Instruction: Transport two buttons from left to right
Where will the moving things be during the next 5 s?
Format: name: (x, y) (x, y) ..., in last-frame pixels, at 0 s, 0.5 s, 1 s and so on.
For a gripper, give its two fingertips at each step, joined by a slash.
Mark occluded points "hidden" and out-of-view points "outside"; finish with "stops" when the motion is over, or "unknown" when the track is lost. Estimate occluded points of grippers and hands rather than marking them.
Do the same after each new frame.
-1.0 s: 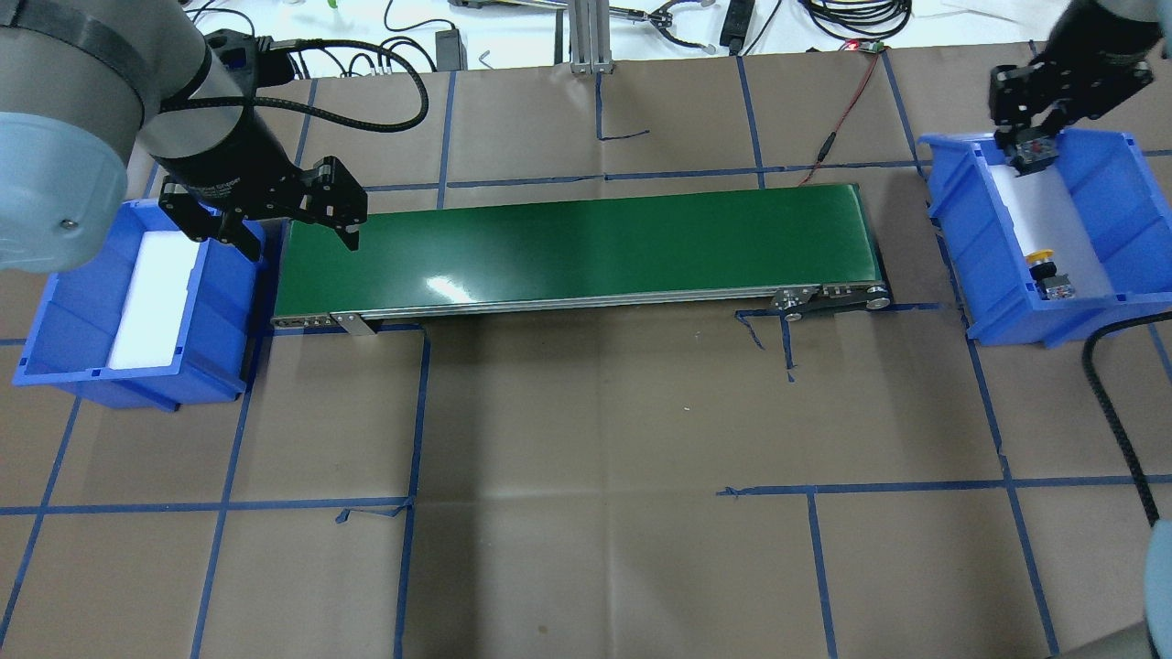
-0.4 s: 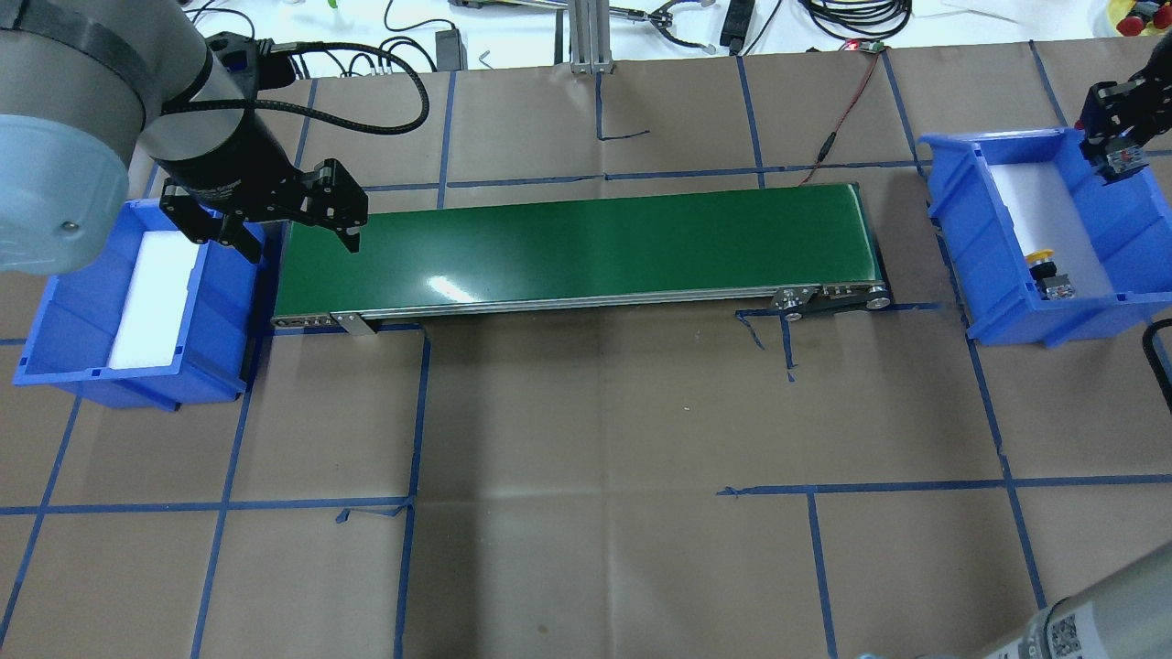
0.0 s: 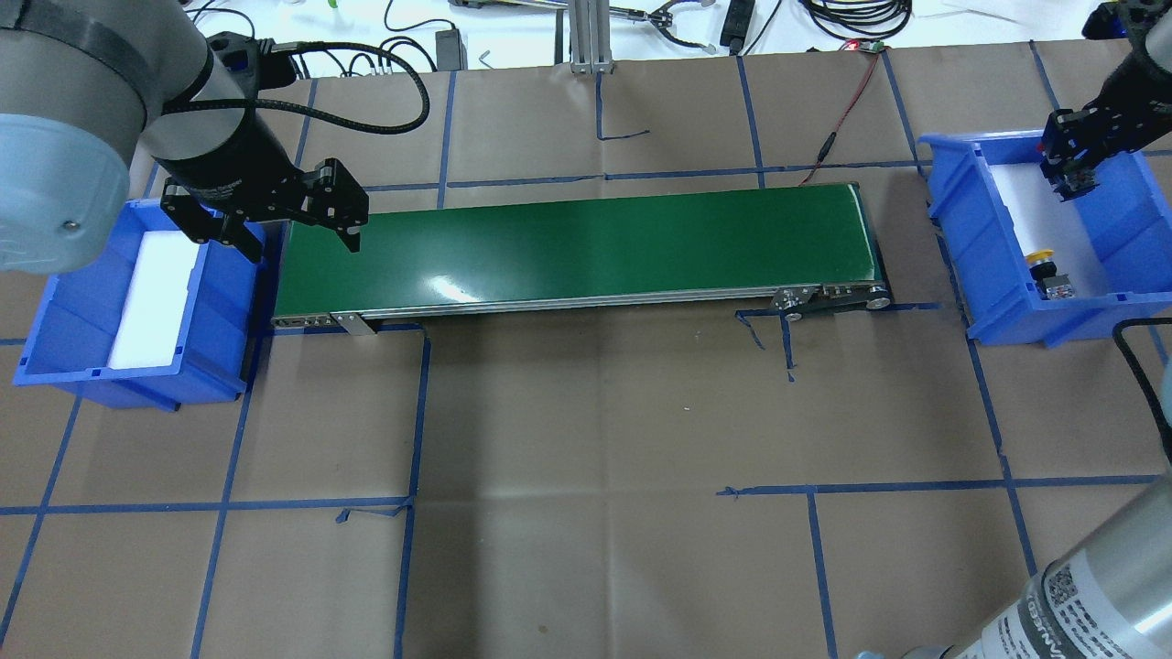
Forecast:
red-capped push button: (1071, 176) (1051, 189) (1030, 203) (1022, 205) stops
robot's right gripper: (1051, 169)/(1081, 167) (1028, 183)/(1057, 183) (1007, 203)/(1034, 204) (1002, 198)/(1044, 200) (1013, 168)/(1083, 167) (972, 129)/(1055, 130) (853, 122)/(950, 106) (824, 189)/(923, 168) (834, 207)/(944, 194) (828, 195)/(939, 187) (827, 198)/(936, 190)

